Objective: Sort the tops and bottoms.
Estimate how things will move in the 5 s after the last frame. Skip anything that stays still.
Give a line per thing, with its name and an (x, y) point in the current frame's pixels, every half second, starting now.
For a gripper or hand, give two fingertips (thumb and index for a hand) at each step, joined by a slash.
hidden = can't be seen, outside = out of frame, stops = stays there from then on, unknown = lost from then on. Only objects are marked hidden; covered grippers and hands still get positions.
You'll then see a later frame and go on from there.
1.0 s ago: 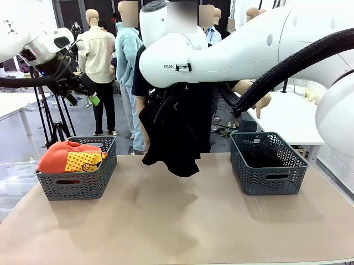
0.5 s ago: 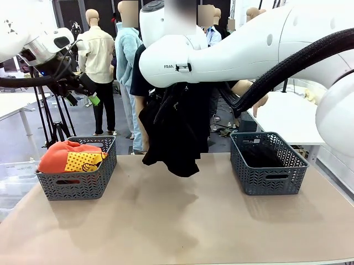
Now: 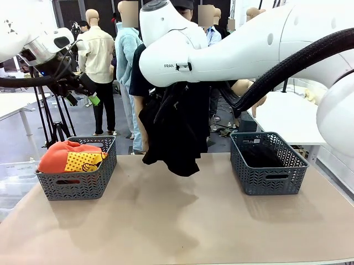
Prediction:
black garment: (170, 137) (200, 109) (232, 99) (232, 108) (262, 128) (267, 132) (265, 131) (265, 131) (270, 138) (274, 144) (274, 149)
hand on the left: (149, 156)/(147, 162) (149, 156)/(147, 162) (149, 156)/(147, 162) (149, 155)/(147, 162) (149, 154)/(147, 161) (150, 154)/(148, 161) (152, 153)/(151, 160) (158, 142)/(160, 148) (163, 133)/(167, 138) stops
hand on the right: (249, 107)/(254, 118) (250, 106)/(256, 116) (249, 106)/(254, 117) (249, 106)/(255, 117) (248, 107)/(254, 118) (223, 131)/(227, 136) (209, 141)/(212, 147) (200, 136)/(198, 142) (194, 129)/(190, 135) stops
robot's right gripper: (173, 108)/(169, 109) (200, 72)/(195, 73) (233, 60)/(228, 61) (228, 68)/(223, 69) (269, 97)/(264, 97) (272, 97)/(267, 98) (269, 99)/(264, 99) (270, 100)/(266, 100) (274, 109)/(270, 110) (285, 126)/(281, 126) (282, 125)/(277, 125)

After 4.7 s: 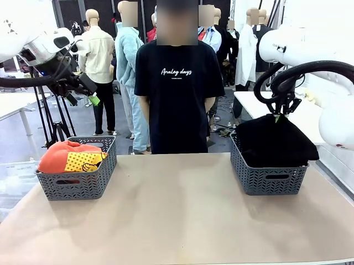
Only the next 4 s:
black garment: (275, 145) (273, 151) (270, 156) stops
robot's right gripper: (283, 124)/(279, 124) (278, 131)/(274, 131) (273, 144)/(269, 144) (269, 141)/(266, 141) (272, 138)/(262, 138) (277, 129)/(258, 129) stops

